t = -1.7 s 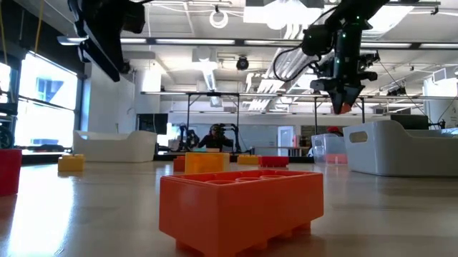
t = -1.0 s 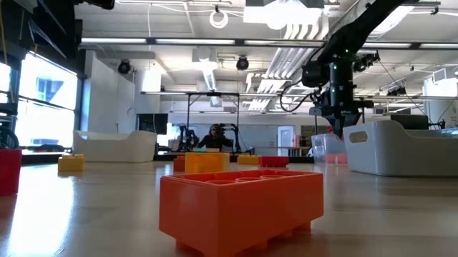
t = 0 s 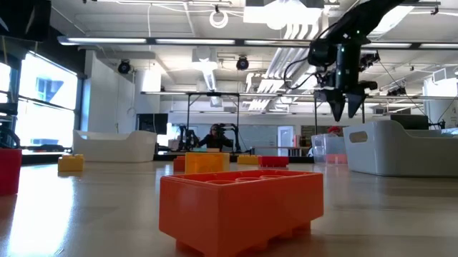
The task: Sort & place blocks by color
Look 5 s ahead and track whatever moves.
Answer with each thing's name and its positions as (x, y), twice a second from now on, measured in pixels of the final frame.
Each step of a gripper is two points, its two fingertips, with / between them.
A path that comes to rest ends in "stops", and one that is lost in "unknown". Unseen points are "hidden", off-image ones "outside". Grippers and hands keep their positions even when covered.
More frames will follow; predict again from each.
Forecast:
red block: (5, 172) (5, 172) (5, 172) (5, 172) (2, 172) (23, 155) (82, 123) (173, 76) (214, 43) (230, 20) (235, 13)
robot's left gripper: (39, 42)/(41, 1) (60, 74)/(65, 45) (29, 127)/(36, 109) (18, 166)/(23, 155) (24, 183)/(24, 180) (39, 187)/(37, 188) (134, 136)/(136, 134) (196, 80)/(198, 76) (229, 43)/(231, 38) (239, 15)/(241, 9) (242, 9)/(245, 3)
robot's right gripper: (338, 120)/(350, 117) (337, 115)/(350, 112) (336, 115)/(349, 113) (335, 115)/(348, 113) (334, 115)/(347, 114) (332, 116)/(344, 116) (320, 113)/(329, 114) (307, 103)/(313, 109) (271, 68)/(271, 81) (247, 29)/(243, 43) (234, 5)/(231, 19)

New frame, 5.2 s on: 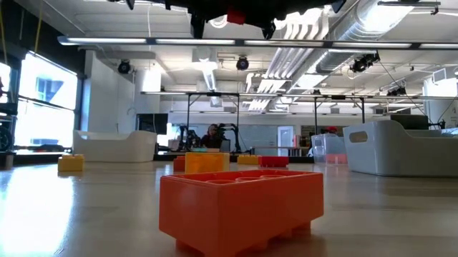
red block: (237, 11) (242, 18) (277, 61) (319, 85) (365, 87) (386, 103) (402, 124) hidden hidden hidden hidden
robot's left gripper: (245, 7)/(247, 1) (245, 12)/(248, 3) (234, 45)/(240, 35) (216, 75)/(221, 68) (210, 79)/(214, 72) (204, 83)/(207, 77) (196, 92)/(196, 89) (194, 94)/(191, 93) (196, 112)/(189, 114) (197, 150)/(191, 155) (192, 166)/(186, 171)
robot's right gripper: (233, 10)/(232, 17) (237, 22)/(237, 28) (271, 74)/(272, 78) (318, 95)/(320, 96) (375, 97)/(377, 95) (390, 112)/(393, 109) (403, 135)/(408, 131) (393, 132)/(403, 126) (352, 103)/(361, 100) stops

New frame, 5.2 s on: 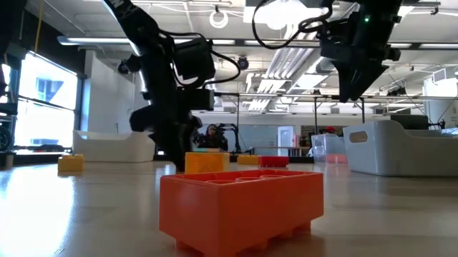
long orange block: (192, 164) (207, 155) (228, 117) (248, 71) (259, 41) (265, 33) (281, 62) (306, 96) (322, 105) (339, 114) (351, 126)
robot's left gripper: (195, 167)/(190, 170) (200, 165)/(196, 164) (225, 138)/(221, 131) (255, 78)/(250, 64) (266, 56)/(260, 41) (268, 54)/(261, 36) (272, 79)/(268, 59) (264, 106)/(266, 91) (246, 131)/(253, 123) (229, 139)/(237, 137) (202, 121)/(207, 121)
robot's right gripper: (342, 102)/(352, 99) (310, 92)/(313, 94) (289, 60)/(281, 68) (275, 38)/(265, 46) (274, 31)/(264, 41) (269, 32)/(264, 36) (286, 71)/(283, 73) (314, 103)/(315, 102) (324, 108)/(327, 106) (340, 117)/(344, 116) (353, 129)/(357, 128)

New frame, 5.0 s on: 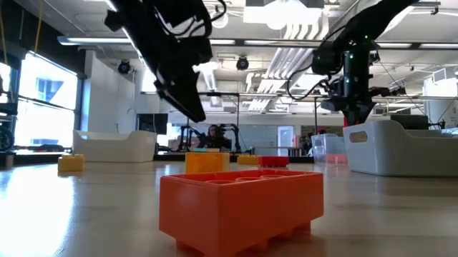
robot's left gripper: (202, 121)/(207, 121) (148, 129)/(151, 132) (119, 130)/(120, 135) (84, 128)/(86, 134) (64, 129)/(74, 134) (79, 133)/(101, 137) (83, 135)/(109, 137) (64, 139)/(92, 144) (63, 159)/(92, 162) (63, 166)/(89, 171) (73, 166)/(87, 171)
robot's right gripper: (353, 129)/(357, 128) (352, 129)/(358, 127) (349, 130)/(360, 126) (349, 130)/(360, 126) (347, 131)/(358, 128) (342, 131)/(352, 128) (331, 129)/(340, 126) (327, 128)/(335, 125) stops

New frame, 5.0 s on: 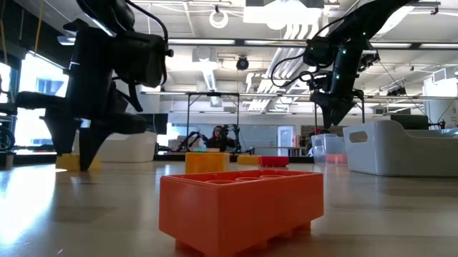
yellow block: (77, 163) (98, 151) (131, 119) (140, 104) (134, 112) (130, 122) hidden hidden hidden hidden hidden
robot's left gripper: (73, 166)/(87, 171) (92, 157)/(102, 161) (130, 120)/(138, 120) (137, 101)/(145, 102) (119, 114)/(126, 115) (122, 126)/(129, 127) (119, 135)/(129, 137) (137, 122)/(149, 121) (155, 100)/(166, 94) (164, 92)/(171, 84) (163, 92)/(171, 87)
robot's right gripper: (327, 128)/(335, 125) (324, 116)/(332, 115) (300, 103)/(307, 105) (283, 89)/(290, 92) (263, 81)/(269, 84) (261, 110)/(267, 112) (261, 123)/(265, 124) (268, 140)/(269, 140) (273, 156)/(273, 153) (276, 166)/(277, 163) (280, 165)/(281, 164)

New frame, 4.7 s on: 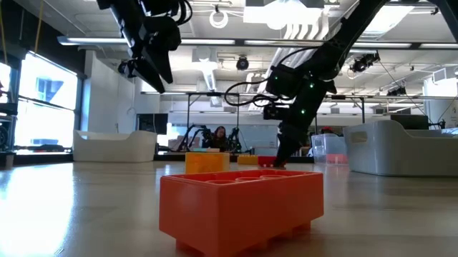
red block: (272, 162) (275, 153) (296, 117) (342, 102) (375, 105) (401, 117) hidden hidden hidden hidden hidden
robot's left gripper: (164, 92)/(172, 84) (163, 92)/(171, 87) (160, 94)/(166, 88) (157, 89)/(160, 80) (149, 83)/(149, 71) (130, 75)/(128, 58) (78, 76)/(74, 58) (18, 69)/(18, 45) outside outside outside
robot's right gripper: (277, 166)/(277, 164) (281, 156)/(282, 155) (302, 120)/(302, 121) (353, 103)/(353, 103) (392, 103)/(394, 103) (407, 121)/(408, 120) (403, 134)/(402, 129) (401, 134)/(400, 128) (387, 124)/(388, 119) (359, 107)/(363, 103) (358, 106)/(361, 102)

